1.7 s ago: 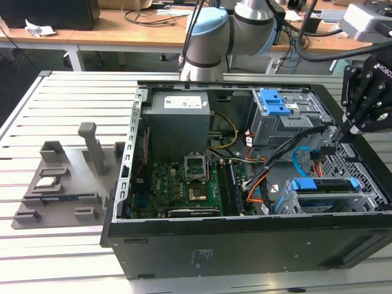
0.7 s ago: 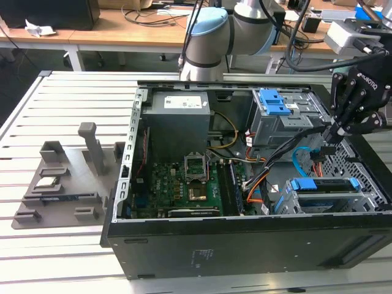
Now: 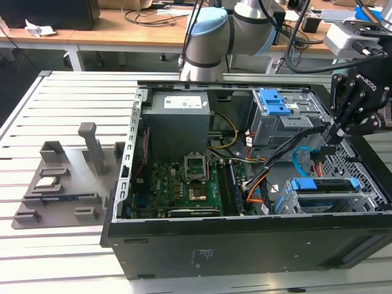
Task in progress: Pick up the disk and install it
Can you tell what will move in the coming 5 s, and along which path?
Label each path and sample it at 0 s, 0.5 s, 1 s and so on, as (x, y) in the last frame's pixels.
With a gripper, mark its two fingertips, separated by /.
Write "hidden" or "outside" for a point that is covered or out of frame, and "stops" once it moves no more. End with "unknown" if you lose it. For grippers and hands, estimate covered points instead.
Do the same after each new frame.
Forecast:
black Robotiq gripper: (324, 141)/(327, 144) (324, 138)/(328, 147) (323, 138)/(328, 149) (323, 140)/(328, 150) (321, 145)/(325, 152) (320, 149)/(323, 153) (320, 150)/(323, 153) (320, 150)/(323, 154) (320, 151)/(323, 154) (320, 151)/(323, 154) (321, 154)/(324, 157)

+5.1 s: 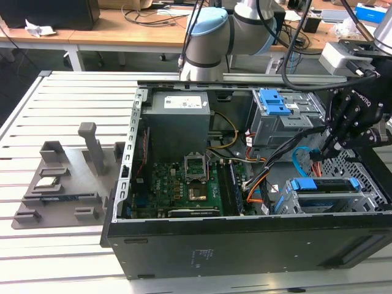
SATA power cable with black plug: (322, 160) (322, 161) (323, 162) (324, 164) (325, 165) (326, 167) (327, 168) (328, 169) stops
black Robotiq gripper: (321, 154)/(324, 157) (322, 157)/(326, 160) (324, 160)/(327, 163) (325, 163)/(328, 166) (326, 165)/(329, 168) (327, 168)/(330, 171) (329, 171)/(332, 174) (330, 174)/(333, 177) (331, 176)/(334, 179) (332, 177)/(335, 181) (332, 179)/(335, 182)

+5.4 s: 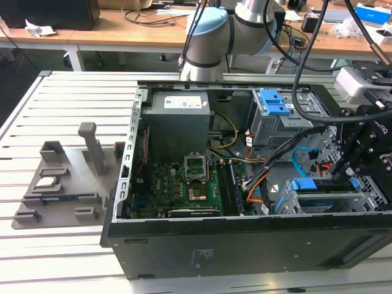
black Robotiq gripper: (333, 179)/(336, 183) (333, 180)/(336, 183) (333, 181)/(336, 184) (332, 180)/(336, 185) (332, 177)/(336, 185) (336, 170)/(341, 179) (340, 163)/(344, 170) (343, 158)/(347, 162) (346, 153)/(349, 157) stops

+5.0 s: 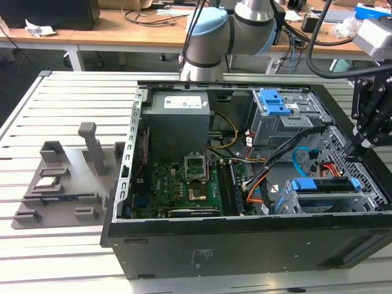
black Robotiq gripper: (347, 153)/(350, 156) (344, 149)/(351, 158) (342, 146)/(352, 160) (339, 144)/(351, 162) (334, 144)/(347, 162) (332, 144)/(344, 162) (328, 144)/(340, 162) (324, 144)/(336, 162) (321, 144)/(332, 162) (317, 144)/(328, 162) (312, 143)/(323, 160)

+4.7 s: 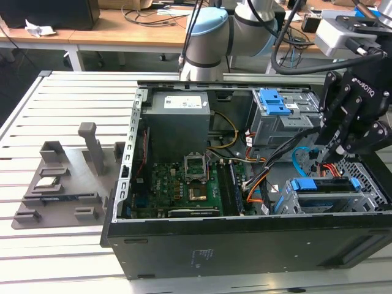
black Robotiq gripper: (316, 144)/(327, 162) (310, 142)/(320, 160) (306, 143)/(315, 160) (303, 145)/(312, 161) (304, 148)/(310, 159) (305, 152)/(309, 158) (306, 154)/(310, 159) (308, 155)/(311, 160) (309, 157)/(313, 162) (311, 159)/(314, 163) (313, 160)/(317, 164)

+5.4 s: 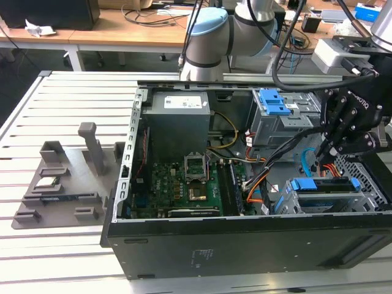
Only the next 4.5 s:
black Robotiq gripper: (317, 160)/(320, 164) (320, 160)/(323, 165) (321, 162)/(324, 167) (320, 165)/(324, 170) (320, 169)/(324, 173) (320, 172)/(324, 176) (320, 175)/(324, 179) stops

